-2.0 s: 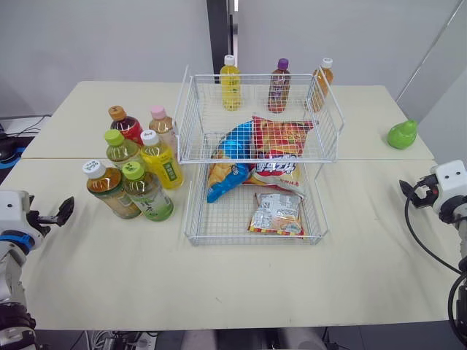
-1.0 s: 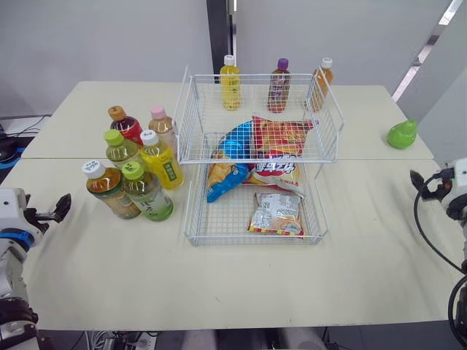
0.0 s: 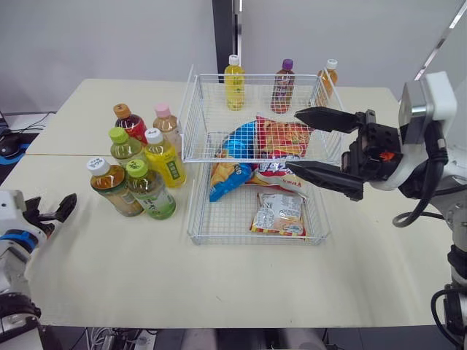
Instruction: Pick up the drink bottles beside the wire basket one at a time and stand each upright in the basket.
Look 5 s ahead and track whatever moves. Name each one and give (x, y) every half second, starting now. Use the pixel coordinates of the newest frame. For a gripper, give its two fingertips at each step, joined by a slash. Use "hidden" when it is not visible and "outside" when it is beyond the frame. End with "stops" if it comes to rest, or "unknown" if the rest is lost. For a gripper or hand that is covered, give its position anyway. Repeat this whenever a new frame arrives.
amber tea bottle with white cap and dark green label: (117, 190) (117, 190) (117, 190) (117, 190) (117, 190) (83, 169) (118, 84) (201, 31) (286, 54) (294, 73) (284, 77)
left gripper: (41, 197)/(76, 194) (50, 182)/(87, 182) (58, 166)/(97, 170) (84, 153)/(121, 159) (101, 153)/(121, 157) (69, 126)/(85, 131) outside outside (302, 8)/(311, 12) (275, 15)/(289, 23) (175, 4)/(191, 7)
right gripper: (294, 114)/(285, 164) (283, 111)/(277, 163) (272, 108)/(269, 161) (268, 106)/(264, 159) (270, 105)/(265, 159) (271, 104)/(265, 156) (284, 88)/(270, 139) (311, 77)/(284, 122) (343, 79)/(303, 115) (338, 81)/(301, 118) (309, 85)/(282, 129)

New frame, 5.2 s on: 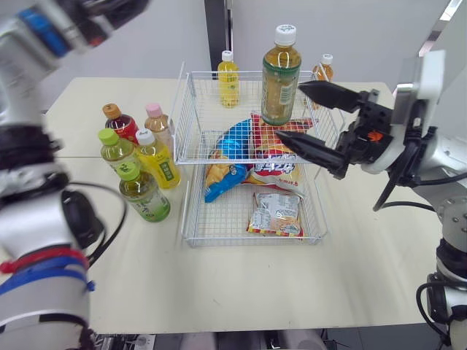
pale green plum tea bottle: (131, 156) (131, 156) (131, 156) (131, 156) (131, 154) (110, 81) (125, 23) (214, 47) (247, 76) stops
left gripper: (135, 0)/(152, 0) (21, 213)/(58, 214) (49, 149)/(90, 153) (98, 122)/(133, 128) (118, 122)/(132, 126) outside outside outside (249, 17)/(263, 30) (179, 17)/(204, 33) (37, 96)/(78, 103)
right gripper: (298, 86)/(275, 133) (256, 109)/(252, 155) (253, 110)/(247, 160) (266, 108)/(254, 156) (271, 101)/(257, 146) (274, 87)/(257, 129) (284, 73)/(263, 112) (311, 69)/(283, 107) (326, 73)/(294, 113) (306, 82)/(281, 124) (257, 95)/(247, 142)

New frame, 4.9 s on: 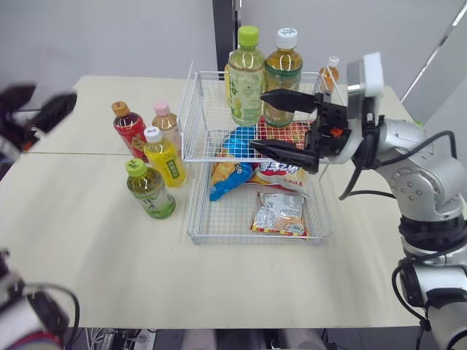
red bottle with orange cap: (134, 133) (134, 133) (134, 133) (134, 133) (134, 133) (131, 123) (114, 69) (158, 9) (180, 37) (203, 65) (212, 77)
left gripper: (36, 85)/(77, 93) (41, 137)/(84, 140) (69, 137)/(109, 139) (107, 109)/(141, 113) (118, 106)/(148, 110) (118, 91)/(132, 95) (89, 45)/(102, 52) outside outside (202, 26)/(222, 42) (171, 68)/(195, 84)
right gripper: (259, 96)/(248, 143) (249, 92)/(240, 139) (256, 89)/(246, 136) (273, 88)/(258, 135) (277, 85)/(260, 133) (277, 83)/(260, 131) (280, 77)/(262, 124) (280, 73)/(261, 119) (285, 74)/(262, 120) (289, 75)/(264, 120) (276, 94)/(257, 140)

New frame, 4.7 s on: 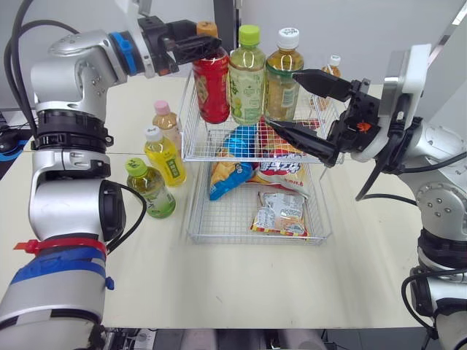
green tea bottle with green and white label: (151, 191) (151, 191) (151, 191) (151, 191) (151, 191) (150, 190) (131, 135) (107, 68) (225, 77) (277, 99) (285, 101)
left gripper: (202, 26)/(222, 42) (151, 97)/(178, 112) (100, 168)/(134, 183) (103, 168)/(140, 180) (131, 151)/(163, 162) (140, 152)/(158, 159) (113, 85)/(129, 88) (77, 0)/(95, 0) (224, 21)/(235, 31) (300, 46)/(306, 63) (308, 36)/(320, 71)
right gripper: (291, 75)/(264, 120) (266, 106)/(252, 153) (240, 136)/(240, 187) (232, 137)/(235, 187) (241, 129)/(240, 180) (243, 128)/(241, 179) (247, 114)/(241, 163) (252, 96)/(242, 144) (323, 76)/(297, 122) (362, 82)/(329, 127) (360, 93)/(328, 139)

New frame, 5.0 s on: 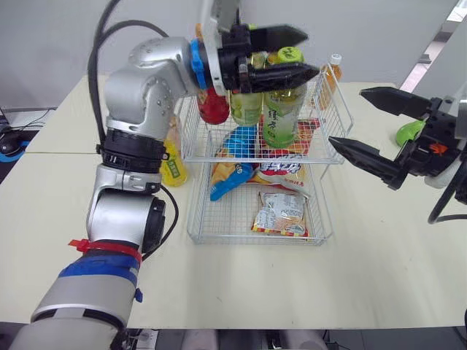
yellow bottle with white cap: (166, 159) (166, 159) (166, 159) (166, 159) (164, 159) (162, 160) (160, 160) (182, 128) (205, 96) (226, 85) (242, 100)
left gripper: (308, 36)/(320, 71) (179, 23)/(204, 43) (106, 105)/(137, 117) (106, 145)/(140, 156) (124, 131)/(154, 141) (139, 128)/(160, 135) (153, 125)/(166, 130) (184, 83)/(195, 91) (215, 41)/(224, 52) (243, 27)/(250, 41) (253, 39)/(264, 58)
right gripper: (360, 93)/(328, 139) (319, 98)/(300, 147) (292, 110)/(283, 160) (280, 116)/(275, 165) (278, 112)/(272, 161) (280, 107)/(272, 154) (282, 101)/(271, 147) (286, 99)/(273, 144) (290, 96)/(274, 141) (294, 95)/(277, 140) (297, 98)/(280, 144)

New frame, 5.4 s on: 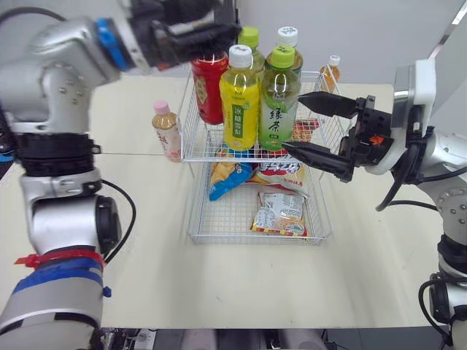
peach tea bottle with pink cap: (169, 133) (169, 133) (169, 133) (169, 133) (169, 133) (168, 132) (170, 112) (176, 78) (182, 44) (203, 85) (206, 95)
left gripper: (221, 0)/(242, 28) (88, 87)/(123, 101) (101, 176)/(135, 182) (124, 128)/(157, 134) (147, 105)/(176, 112) (155, 102)/(175, 107) (161, 78)/(175, 81) (168, 39)/(182, 40) (175, 0)/(188, 0) (196, 26)/(214, 44) (200, 42)/(219, 62)
right gripper: (297, 98)/(281, 144) (276, 109)/(269, 155) (260, 125)/(261, 174) (274, 106)/(270, 157) (287, 95)/(279, 151) (291, 92)/(283, 154) (293, 84)/(283, 146) (296, 72)/(283, 132) (298, 59)/(282, 119) (307, 51)/(289, 109) (317, 42)/(297, 101)

